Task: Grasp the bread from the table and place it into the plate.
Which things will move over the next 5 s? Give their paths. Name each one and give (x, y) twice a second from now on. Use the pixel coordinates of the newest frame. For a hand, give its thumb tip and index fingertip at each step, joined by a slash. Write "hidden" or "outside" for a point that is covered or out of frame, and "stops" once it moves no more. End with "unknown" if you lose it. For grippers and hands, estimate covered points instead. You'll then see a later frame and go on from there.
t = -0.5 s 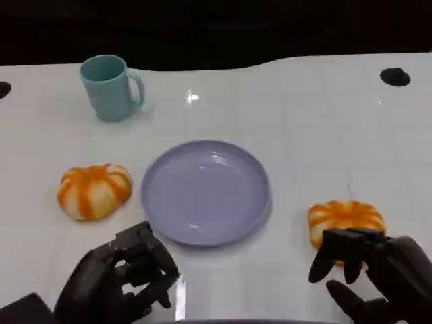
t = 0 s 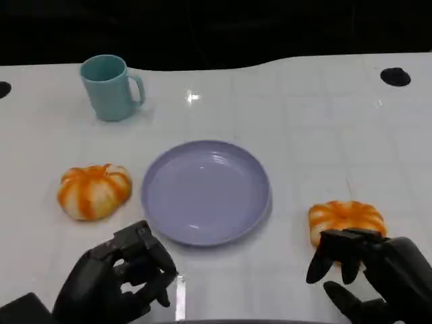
orange striped bread roll: (347, 232) (347, 232) (347, 232) (347, 232) (347, 232) (345, 231) (341, 211) (316, 191) (262, 172) (230, 178) (215, 200)
left robot hand: (171, 276)/(176, 273) (171, 276)/(176, 273) (171, 276)/(177, 273) (171, 275)/(178, 273) (172, 275)/(178, 273) (173, 275)/(179, 273) (175, 276)/(180, 273) (178, 277)/(183, 274) (182, 279)/(187, 276) (186, 281)/(191, 278) (190, 280)/(195, 278)
right robot hand: (325, 284)/(308, 281) (334, 283)/(312, 249) (344, 282)/(316, 216) (353, 279)/(319, 192) (350, 277)/(316, 201) (346, 266)/(318, 210) (338, 242)/(318, 200) (312, 221)/(297, 186) (259, 201)/(243, 165) (231, 203)/(207, 164) (229, 210)/(199, 160)

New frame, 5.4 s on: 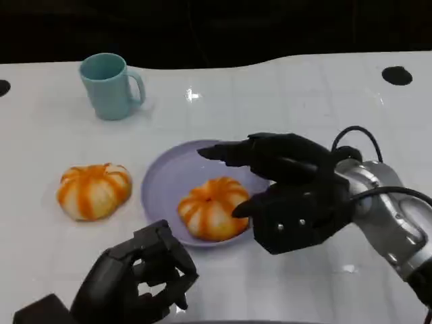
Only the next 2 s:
left robot hand: (192, 278)/(197, 275) (189, 277)/(194, 274) (185, 277)/(190, 274) (180, 277)/(186, 274) (176, 277)/(182, 274)
right robot hand: (232, 214)/(198, 151) (269, 228)/(240, 155) (287, 245)/(264, 196) (305, 263)/(288, 237) (323, 280)/(313, 277)

